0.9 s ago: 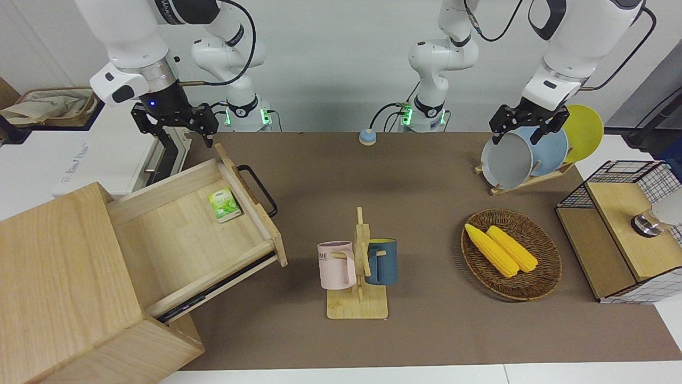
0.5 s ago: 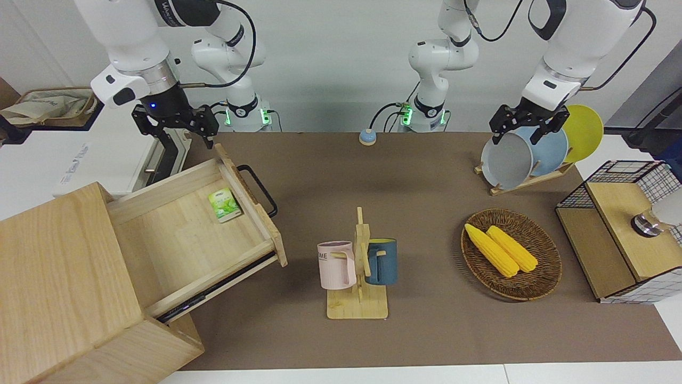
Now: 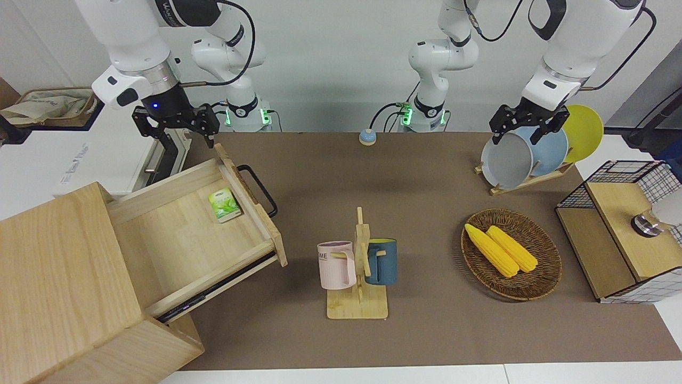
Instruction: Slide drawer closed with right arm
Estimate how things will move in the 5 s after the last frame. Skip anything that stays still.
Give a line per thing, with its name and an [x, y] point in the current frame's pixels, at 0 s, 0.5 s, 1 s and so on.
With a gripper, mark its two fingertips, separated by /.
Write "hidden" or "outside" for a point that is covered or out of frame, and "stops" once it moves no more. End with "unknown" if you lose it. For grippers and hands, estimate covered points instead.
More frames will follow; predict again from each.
wooden drawer with black handle: [192, 234] [192, 234] [192, 234] [192, 234] [192, 234] [192, 234] [192, 234] [192, 234] [192, 234] [192, 234] [176, 241]
small green packet: [224, 205] [224, 205] [224, 205] [224, 205] [224, 205] [224, 205] [224, 205] [224, 205] [224, 205] [224, 205] [209, 212]
robot's right gripper: [170, 147]/[210, 145] [179, 149]/[208, 147] [196, 150]/[196, 150] [201, 149]/[201, 149] [238, 143]/[238, 143] [280, 133]/[281, 133] [299, 144]/[299, 144] [300, 171]/[301, 171] [287, 192]/[287, 193] [276, 203]/[276, 203] [262, 213]/[262, 213]

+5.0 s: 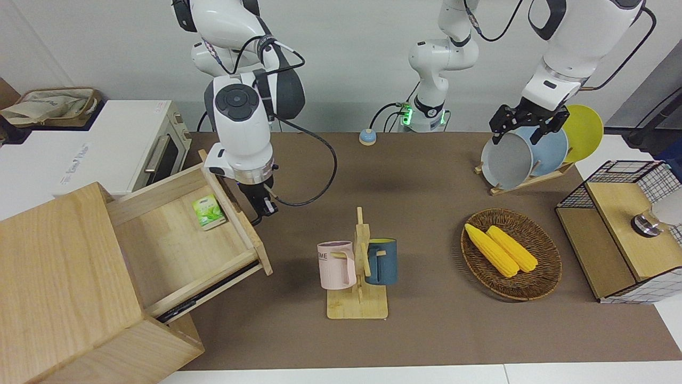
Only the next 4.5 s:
wooden drawer with black handle: [176, 241] [150, 255] [126, 267] [99, 281] [85, 288] [80, 290] stops
small green packet: [209, 212] [182, 225] [158, 236] [130, 250] hidden hidden hidden hidden hidden hidden
robot's right gripper: [262, 213]/[262, 213] [238, 225]/[238, 225] [213, 230]/[213, 230] [189, 235]/[189, 236] [171, 240]/[171, 241] [174, 242]/[174, 242] [214, 232]/[214, 232] [221, 180]/[222, 181] [212, 153]/[213, 153] [200, 144]/[204, 144]

